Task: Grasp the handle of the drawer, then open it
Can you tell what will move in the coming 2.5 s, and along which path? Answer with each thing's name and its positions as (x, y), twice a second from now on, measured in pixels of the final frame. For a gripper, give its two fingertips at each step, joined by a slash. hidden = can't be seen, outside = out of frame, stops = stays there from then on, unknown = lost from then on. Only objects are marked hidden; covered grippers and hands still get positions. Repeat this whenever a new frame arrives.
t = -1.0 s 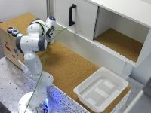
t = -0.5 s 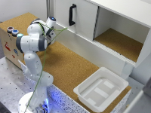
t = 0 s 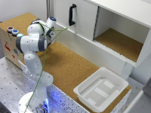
wooden drawer with black handle: (35, 42) (36, 43) (38, 45) (41, 47) (44, 50) (45, 51)
gripper: (46, 42)/(44, 40) (47, 43)/(46, 41) (49, 44)/(48, 43) (53, 47)/(52, 45) (57, 50)/(56, 48) (60, 52)/(59, 51)

